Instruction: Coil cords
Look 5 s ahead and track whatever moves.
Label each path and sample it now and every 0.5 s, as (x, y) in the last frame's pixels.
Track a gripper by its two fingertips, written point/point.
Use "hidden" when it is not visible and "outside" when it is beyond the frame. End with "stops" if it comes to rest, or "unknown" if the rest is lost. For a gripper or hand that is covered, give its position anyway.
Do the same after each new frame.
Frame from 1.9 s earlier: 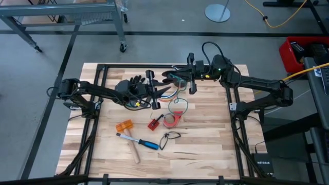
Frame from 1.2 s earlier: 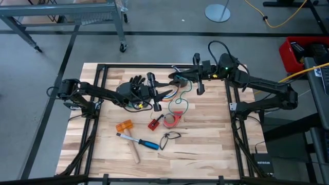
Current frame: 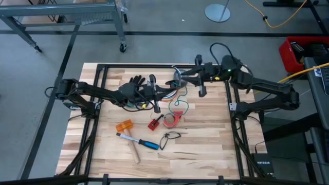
black spool: (171, 86) (166, 90) (166, 96) (163, 99) (164, 98) (165, 98) (165, 98) (166, 97) (167, 94) (169, 85) (168, 75)
robot's left gripper: (173, 90)/(173, 90) (164, 95)/(164, 95) (162, 100)/(162, 100) (160, 102)/(160, 102) (161, 102)/(161, 102) (162, 101)/(162, 101) (162, 101)/(162, 101) (162, 101)/(162, 101) (164, 96)/(164, 98) (162, 85)/(163, 90) (162, 85)/(163, 89)
robot's right gripper: (181, 77)/(181, 73) (197, 74)/(197, 70) (182, 85)/(182, 82) (173, 89)/(172, 87) (169, 91)/(169, 88) (168, 95)/(167, 92) (167, 95)/(166, 92) (166, 97)/(166, 96) (168, 91)/(168, 91) (170, 81)/(170, 81) (170, 72)/(170, 72)

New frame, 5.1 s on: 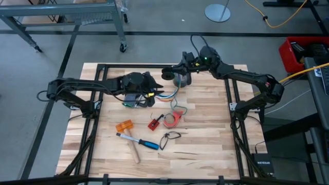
black spool: (168, 73) (169, 71) (170, 71) (172, 70) (174, 69) (175, 68) (177, 69) (181, 73) (180, 80) (183, 80) (178, 79)
robot's left gripper: (163, 87)/(164, 91) (175, 86)/(176, 89) (175, 81)/(177, 84) (174, 79)/(177, 82) (174, 79)/(177, 82) (176, 81)/(177, 82) (176, 84)/(177, 84) (171, 82)/(171, 82) (172, 84)/(172, 84) (170, 86)/(170, 86) (174, 83)/(174, 83)
robot's right gripper: (170, 70)/(170, 70) (170, 67)/(170, 67) (174, 64)/(174, 64) (177, 62)/(177, 62) (176, 64)/(176, 64) (176, 63)/(176, 63) (179, 63)/(179, 63) (183, 69)/(183, 69) (180, 75)/(180, 75) (187, 73)/(187, 73) (181, 76)/(181, 76)

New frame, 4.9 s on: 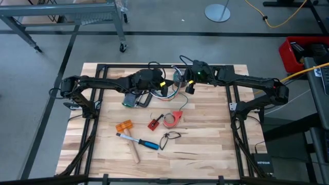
black spool: (180, 80) (173, 76) (166, 73) (162, 72) (161, 70) (163, 68) (164, 69) (164, 69) (164, 69) (165, 65) (165, 64)
green cord: (178, 92) (178, 92) (177, 92) (177, 91) (178, 91) (178, 90) (180, 89) (174, 91) (174, 91) (174, 88) (174, 86)
robot's left gripper: (174, 83)/(174, 83) (175, 84)/(175, 84) (175, 85)/(175, 85) (171, 83)/(171, 83) (170, 83)/(171, 85) (170, 84)/(171, 86) (170, 84)/(171, 86) (171, 88)/(172, 90) (171, 90)/(172, 92) (173, 89)/(174, 91) (174, 88)/(175, 90)
robot's right gripper: (184, 76)/(184, 76) (174, 73)/(174, 73) (167, 71)/(167, 71) (166, 67)/(166, 67) (165, 66)/(165, 66) (167, 64)/(167, 64) (168, 64)/(168, 64) (168, 65)/(168, 65) (168, 64)/(168, 64) (169, 60)/(169, 60) (169, 59)/(169, 59)

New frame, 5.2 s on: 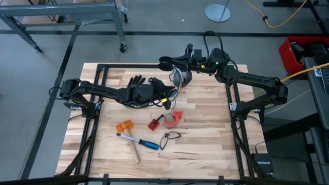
black spool: (166, 64) (166, 68) (166, 72) (167, 73) (169, 74) (174, 77) (173, 74) (173, 73) (175, 79) (180, 86) (182, 88)
green cord: (174, 85) (176, 86) (177, 89) (177, 89) (176, 90) (172, 94) (170, 94) (170, 94) (168, 96) (165, 100) (164, 100)
robot's left gripper: (174, 87)/(176, 89) (179, 86)/(181, 88) (180, 87)/(181, 89) (180, 87)/(181, 88) (177, 90)/(177, 90) (166, 88)/(166, 88) stops
robot's right gripper: (169, 59)/(169, 59) (169, 62)/(169, 62) (169, 68)/(169, 68) (169, 68)/(169, 68) (172, 67)/(172, 67) (177, 75)/(177, 75) (175, 69)/(175, 69) (175, 68)/(175, 68) (176, 75)/(176, 75) (181, 82)/(181, 82) (182, 85)/(182, 85)

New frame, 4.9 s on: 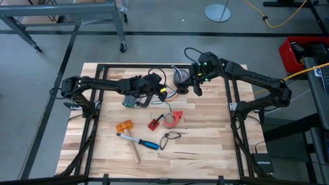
black spool: (182, 88) (180, 89) (179, 88) (177, 85) (177, 82) (178, 80) (176, 78) (174, 75) (169, 69) (163, 67) (161, 68)
green cord: (164, 100) (164, 99) (165, 98) (165, 96) (166, 93) (166, 92) (167, 92) (168, 91) (167, 89) (167, 86) (167, 83)
robot's left gripper: (166, 86)/(166, 86) (166, 85)/(166, 85) (165, 83)/(165, 83) (165, 80)/(165, 80) (168, 79)/(168, 79) (161, 86)/(161, 86) (165, 82)/(165, 82) (172, 84)/(172, 84) (171, 82)/(171, 82) (166, 77)/(166, 77) (165, 78)/(165, 79)
robot's right gripper: (182, 85)/(182, 85) (180, 85)/(180, 85) (179, 84)/(179, 84) (178, 82)/(178, 82) (177, 78)/(177, 78) (182, 74)/(182, 74) (180, 74)/(180, 74) (172, 72)/(172, 72) (170, 65)/(170, 65) (165, 63)/(165, 63) (164, 64)/(164, 64)

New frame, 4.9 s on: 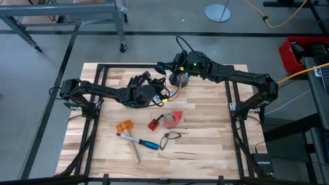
black spool: (160, 68) (164, 66) (167, 64) (169, 63) (171, 63) (173, 63) (172, 72) (177, 81) (180, 85) (175, 83) (171, 81)
green cord: (167, 83) (169, 81) (172, 79) (174, 80) (175, 81) (176, 82) (175, 84) (173, 87) (172, 88) (171, 86) (170, 84)
robot's left gripper: (165, 78)/(165, 78) (169, 83)/(171, 86) (169, 82)/(171, 86) (170, 84)/(172, 88) (170, 86)/(172, 90) (169, 89)/(170, 89) (164, 85)/(164, 85) (160, 84)/(160, 84) (166, 85)/(166, 85) (168, 85)/(168, 85) (170, 86)/(170, 86)
robot's right gripper: (164, 64)/(164, 64) (167, 61)/(167, 61) (170, 60)/(170, 60) (174, 59)/(174, 59) (176, 57)/(176, 57) (176, 59)/(176, 59) (174, 69)/(174, 69) (180, 80)/(180, 80) (182, 86)/(182, 86) (175, 81)/(175, 81) (168, 76)/(168, 76)

